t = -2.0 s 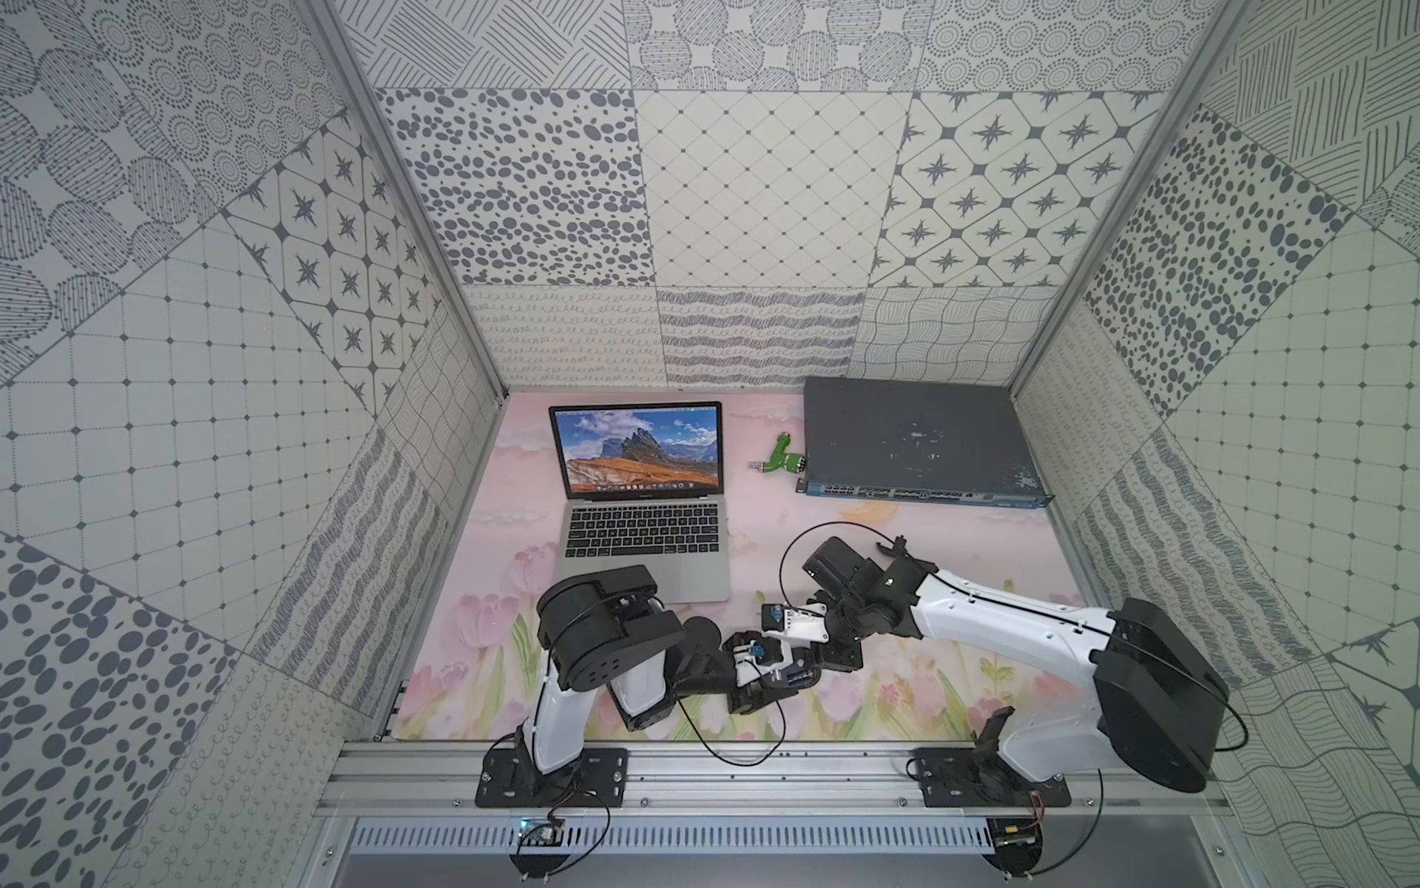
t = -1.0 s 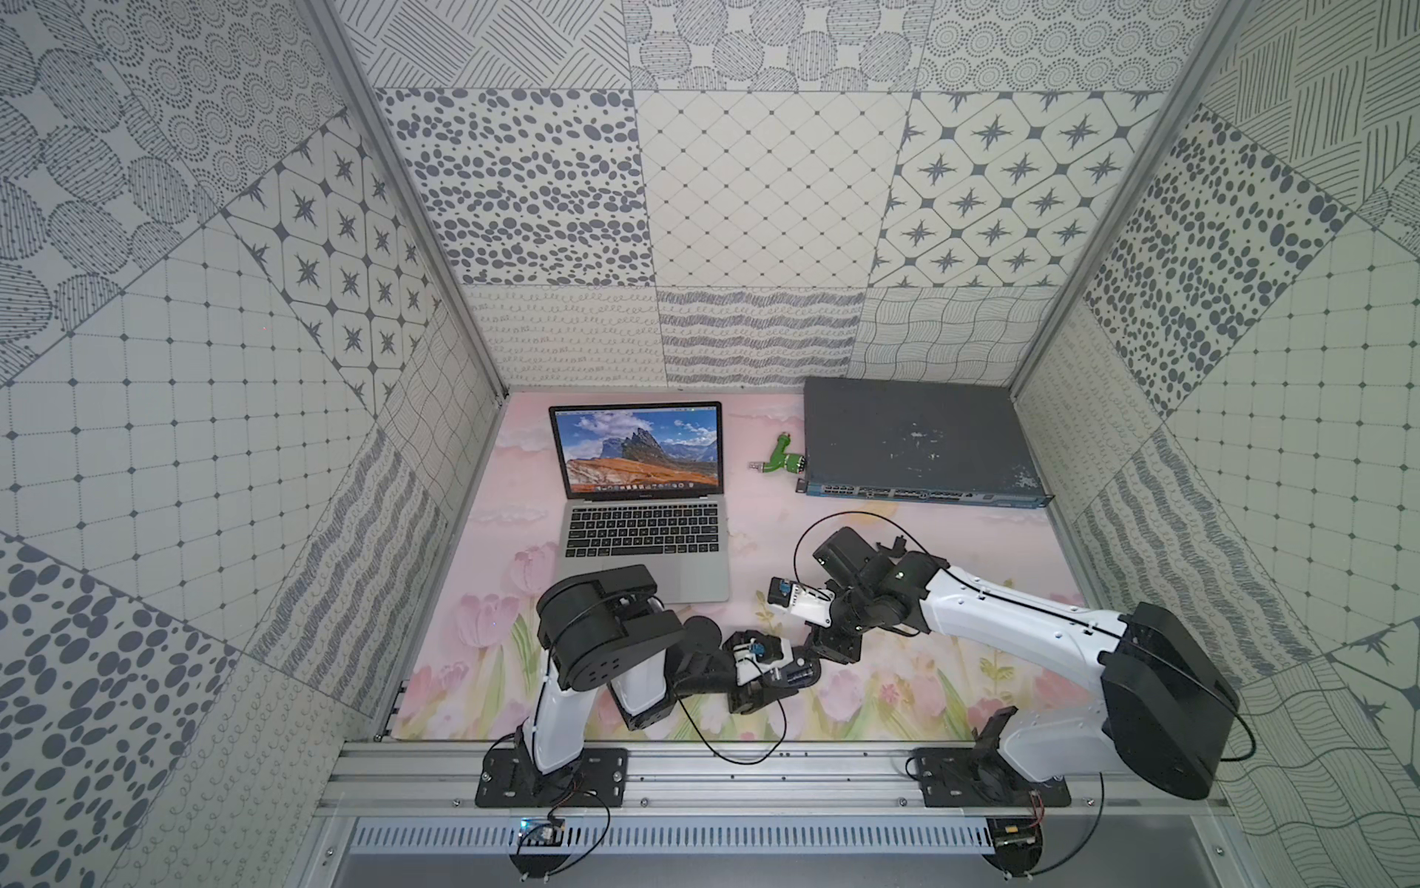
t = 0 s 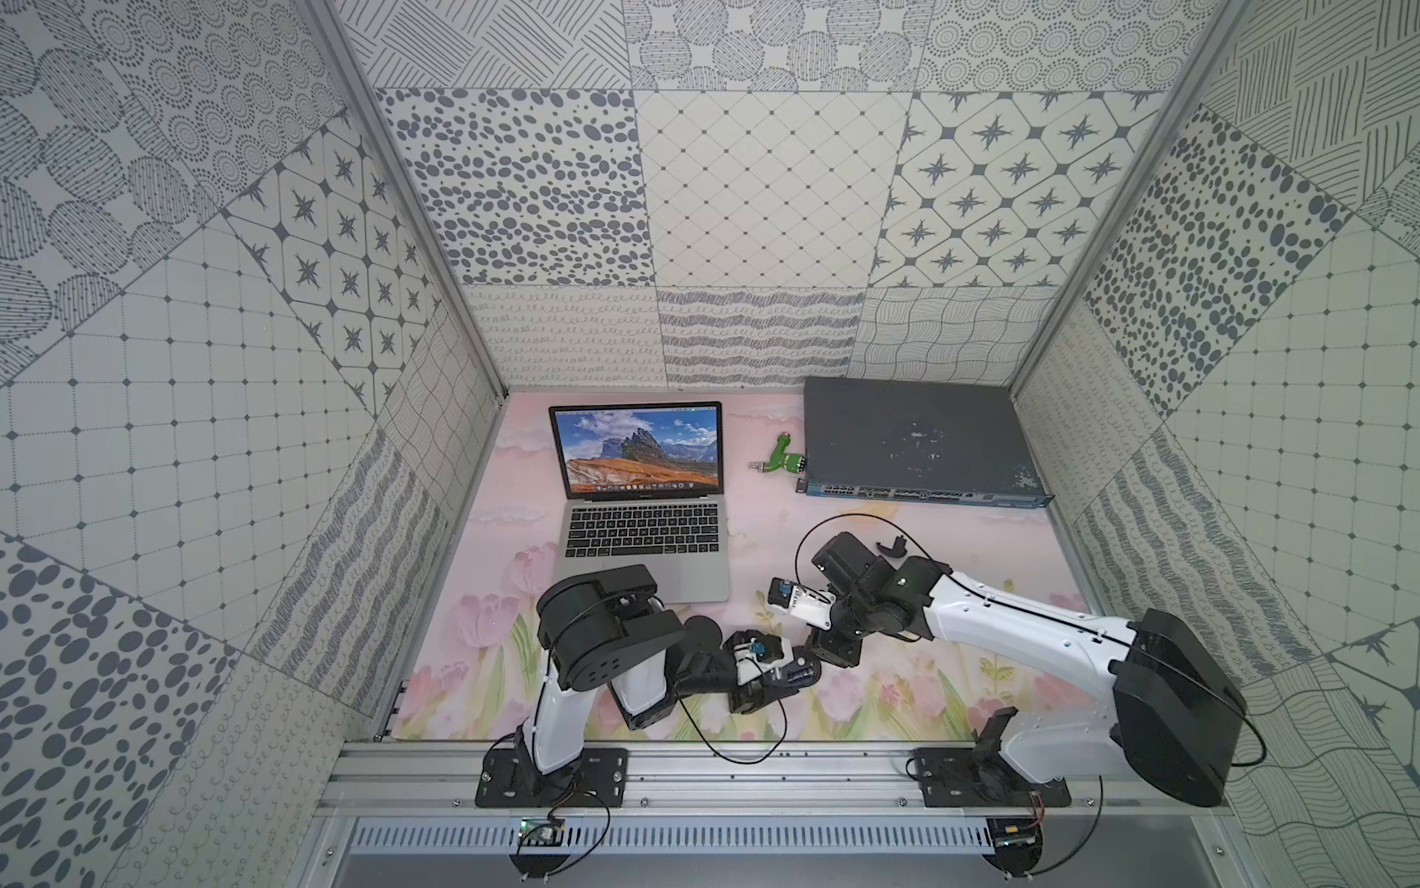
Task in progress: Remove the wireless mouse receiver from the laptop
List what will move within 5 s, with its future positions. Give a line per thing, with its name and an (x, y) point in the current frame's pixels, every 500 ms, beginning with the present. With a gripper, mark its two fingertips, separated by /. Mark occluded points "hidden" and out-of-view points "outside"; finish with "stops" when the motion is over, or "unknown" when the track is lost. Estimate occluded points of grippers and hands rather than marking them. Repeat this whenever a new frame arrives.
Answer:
robot's right gripper: (805, 656)/(811, 627) (795, 609)/(815, 599) (803, 641)/(815, 639) stops

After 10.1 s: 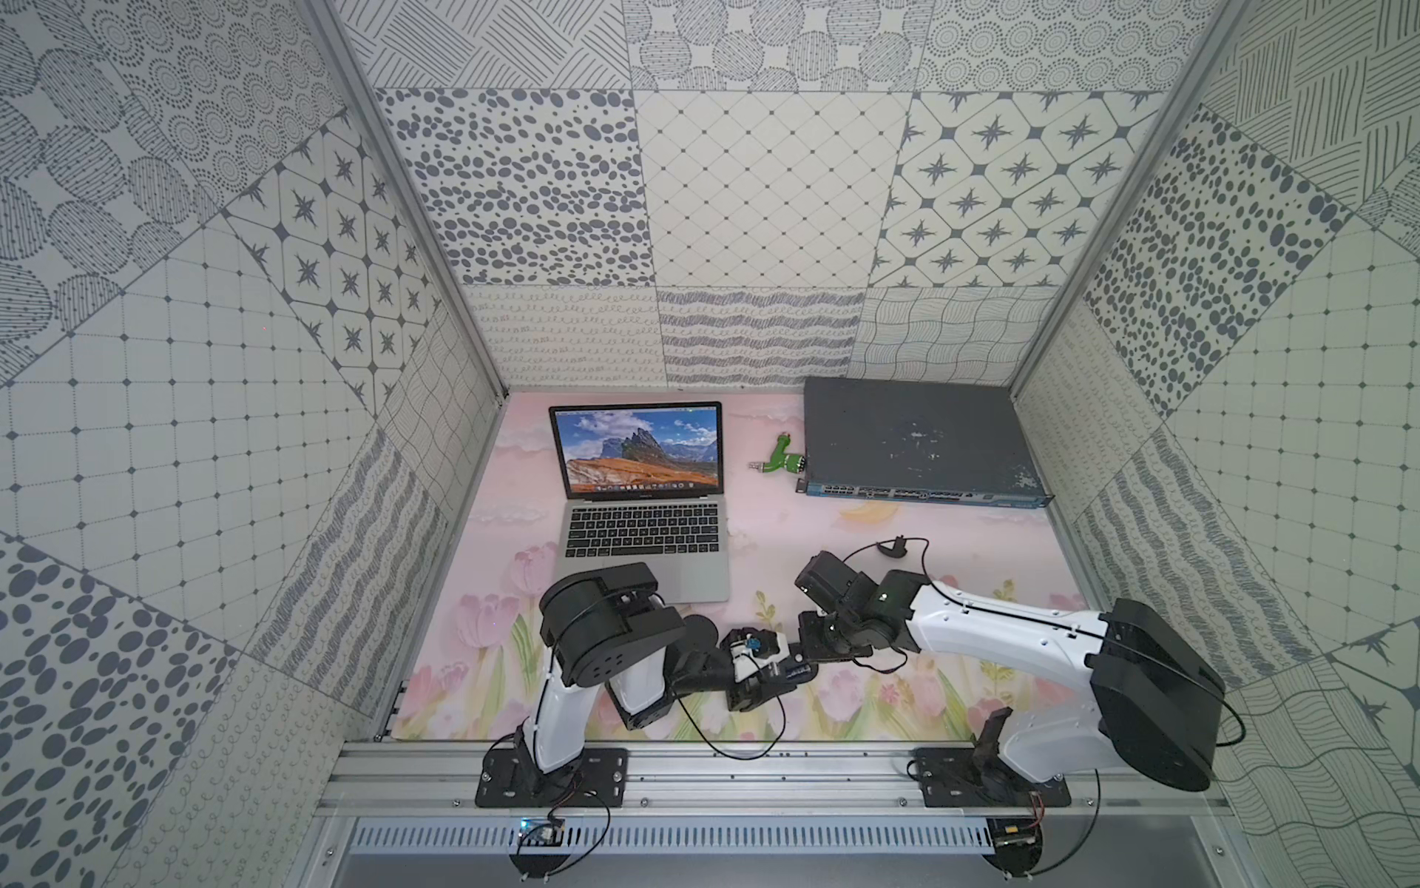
black wireless mouse: (785, 668) (785, 668) (785, 668) (785, 668) (785, 668) (785, 668) (784, 668) (781, 665) (785, 645) (785, 633) (770, 644)
black battery cover: (892, 548) (892, 548) (892, 548) hidden hidden hidden hidden (873, 530) (859, 543) (846, 560) (837, 590)
tiny USB receiver: hidden (801, 657) (801, 657) (801, 657) (801, 657) (801, 657) (800, 657) (796, 654) (800, 634) (801, 622) (785, 633)
robot's left gripper: (786, 653)/(793, 690) (786, 653)/(793, 690) (786, 653)/(793, 690) (786, 653)/(793, 690) (786, 653)/(793, 690) (786, 653)/(793, 690) (786, 653)/(793, 690) (781, 651)/(789, 688) (788, 627)/(798, 666) (777, 609)/(787, 654) (768, 625)/(776, 670)
robot's right gripper: (806, 647)/(813, 646) (882, 559)/(900, 569) (886, 529)/(902, 535) (881, 552)/(896, 543) (885, 559)/(895, 551) (886, 559)/(893, 553) (887, 555)/(890, 553) (869, 533)/(872, 532) (856, 544)/(858, 543) (854, 554)/(854, 553) (847, 584)/(846, 584)

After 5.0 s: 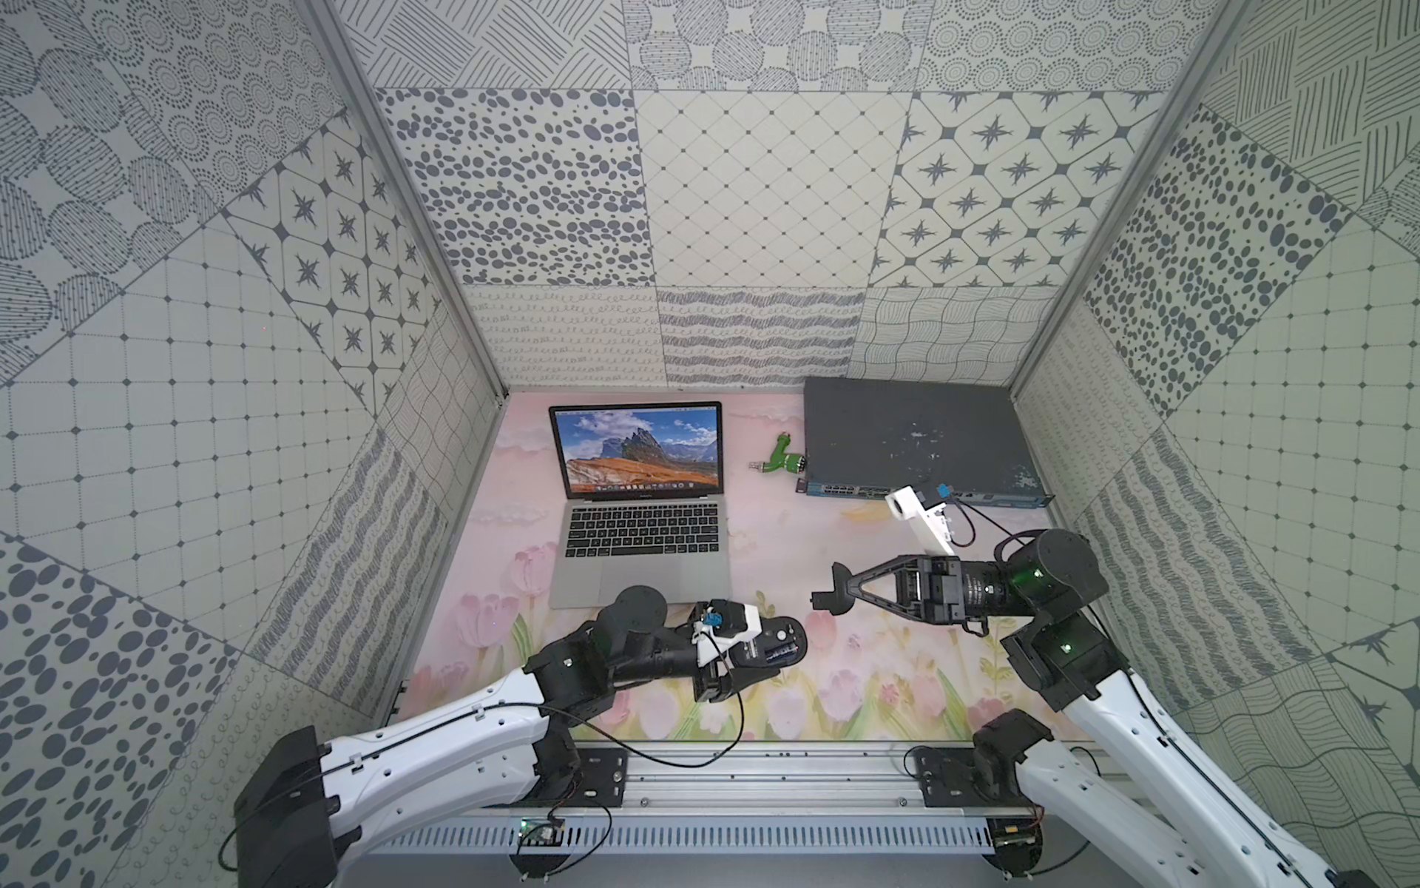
black battery cover: (837, 591) (805, 630) (788, 637) (788, 641) stops
robot's right gripper: (847, 584)/(846, 584) (812, 627)/(811, 628) (796, 630)/(795, 631) (794, 636)/(793, 636) stops

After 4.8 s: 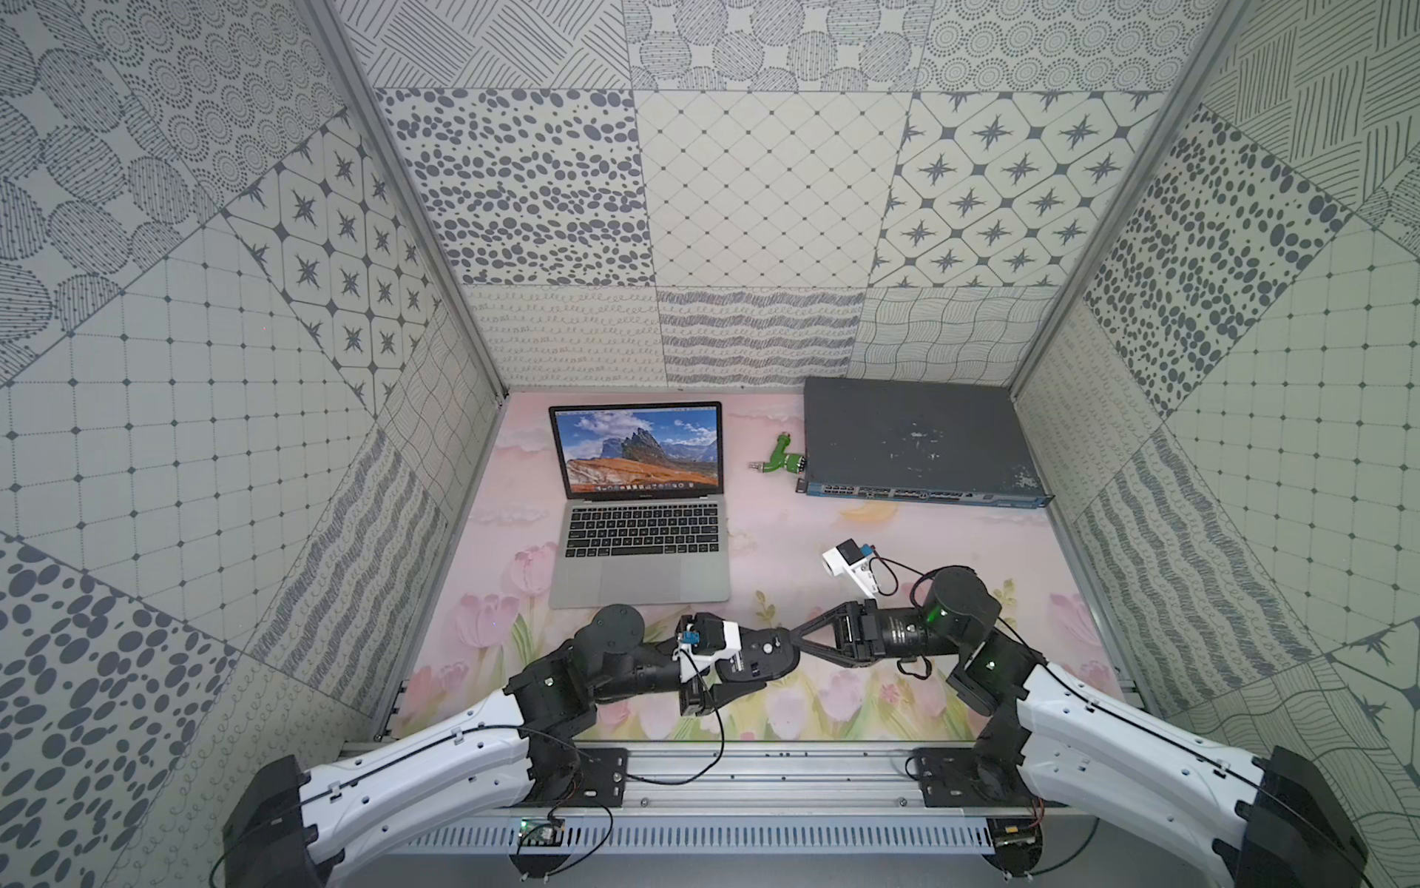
robot's right gripper: (790, 638)/(789, 642) (793, 638)/(793, 642) (793, 635)/(793, 638) (793, 631)/(794, 635) (815, 629)/(820, 626) (823, 640)/(825, 639) (811, 646)/(812, 645) (807, 648)/(809, 647) (803, 650)/(806, 648) (801, 651)/(805, 647) (814, 639)/(817, 635)

